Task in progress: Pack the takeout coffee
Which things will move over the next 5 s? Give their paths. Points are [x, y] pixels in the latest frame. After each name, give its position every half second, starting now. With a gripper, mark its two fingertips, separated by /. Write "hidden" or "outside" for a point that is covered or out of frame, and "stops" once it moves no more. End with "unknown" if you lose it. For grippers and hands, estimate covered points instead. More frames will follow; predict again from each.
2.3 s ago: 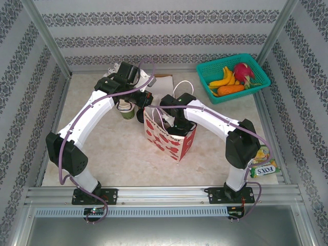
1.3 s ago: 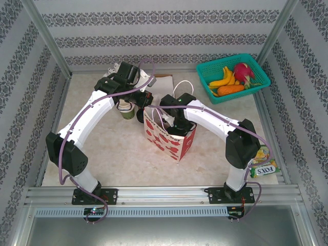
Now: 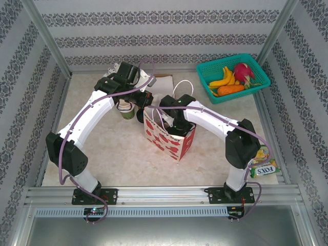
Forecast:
robot's right gripper: [172, 143]/[184, 135] [172, 144]/[184, 136] [172, 145]/[185, 137] [173, 145]/[185, 137] [173, 146]/[185, 138] [174, 148]/[186, 139] [174, 148]/[186, 140] [175, 150]/[187, 142] [174, 149]/[187, 141] [174, 148]/[187, 140] [175, 144]/[188, 137]

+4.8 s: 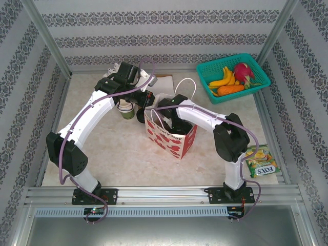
robot's right gripper: [175, 146]/[188, 138] [174, 141]/[188, 134] [175, 138]/[189, 131] [174, 136]/[189, 129] [173, 135]/[190, 127] [171, 128]/[188, 120] [170, 123]/[186, 114] [172, 116]/[189, 107] [180, 113]/[198, 106] [180, 117]/[197, 110] [186, 116]/[204, 113]

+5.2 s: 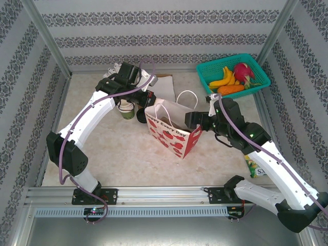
red and white paper bag: [173, 126] [172, 127] [167, 125] [163, 124] [161, 123] [160, 122] stops
coffee cup with black lid: [183, 135] hidden hidden hidden [175, 128] hidden hidden hidden hidden hidden hidden
robot's left gripper: [155, 101]/[155, 101] [154, 101]/[154, 101] [151, 102]/[153, 102] [143, 102]/[151, 104] [133, 100]/[148, 102] [116, 93]/[136, 93] [118, 81]/[128, 80] [126, 77]/[133, 76] [125, 80]/[130, 81] [126, 82]/[129, 83] [127, 83]/[127, 83]
robot's right gripper: [188, 116]/[207, 116] [181, 119]/[198, 122] [175, 115]/[192, 118] [172, 109]/[188, 111] [170, 103]/[185, 105] [188, 97]/[206, 100] [189, 95]/[208, 99] [189, 95]/[207, 99] [189, 95]/[207, 99] [189, 95]/[208, 99] [187, 100]/[205, 104]

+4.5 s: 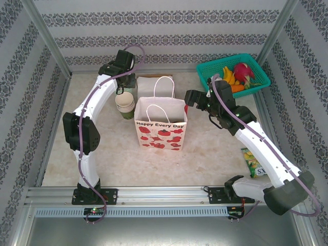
red and white paper bag: [160, 122] [158, 122] [156, 122] [154, 122] [154, 122] [150, 123] [146, 125] [141, 127] stops
coffee cup with black lid: hidden hidden hidden [168, 126] [168, 126] [165, 126] [160, 127] [156, 127] stops
white wrapped straw: hidden hidden hidden [122, 84] [119, 93] [121, 105] [123, 118] [123, 128] stops
robot's left gripper: [126, 82]/[129, 83] [127, 82]/[127, 82] [114, 74]/[114, 74] [114, 75]/[115, 75] [103, 86]/[103, 86] [120, 92]/[120, 92] [133, 101]/[142, 107] [88, 94]/[110, 95] [68, 117]/[87, 107] [78, 133]/[93, 119] [92, 141]/[104, 127]
robot's right gripper: [189, 95]/[208, 99] [187, 100]/[205, 104] [170, 106]/[185, 110] [163, 104]/[177, 107] [164, 105]/[178, 108] [164, 105]/[178, 108] [160, 108]/[174, 111] [148, 109]/[162, 111] [174, 92]/[190, 96] [176, 97]/[191, 99] [168, 93]/[178, 94]

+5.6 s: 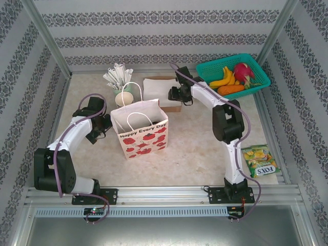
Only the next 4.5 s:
cardboard napkin box: [162, 94] [178, 103] stops
white paper napkin: [162, 92] [178, 100] [178, 100] [182, 94] [192, 85] [189, 88] [187, 97] [185, 97] [186, 96] [189, 94]
robot's left gripper: [97, 138]/[111, 125] [103, 136]/[118, 125] [98, 135]/[114, 124] [94, 135]/[110, 124] [94, 132]/[110, 122] [96, 131]/[112, 121] [98, 132]/[115, 123] [99, 132]/[116, 122] [100, 132]/[116, 123] [99, 128]/[116, 118]
robot's right gripper: [172, 98]/[180, 99] [181, 108]/[192, 110] [176, 104]/[183, 105] [180, 100]/[182, 100] [188, 92]/[188, 92] [184, 93]/[188, 93] [194, 100]/[205, 102] [193, 106]/[202, 109] [196, 103]/[196, 104] [190, 87]/[190, 87]

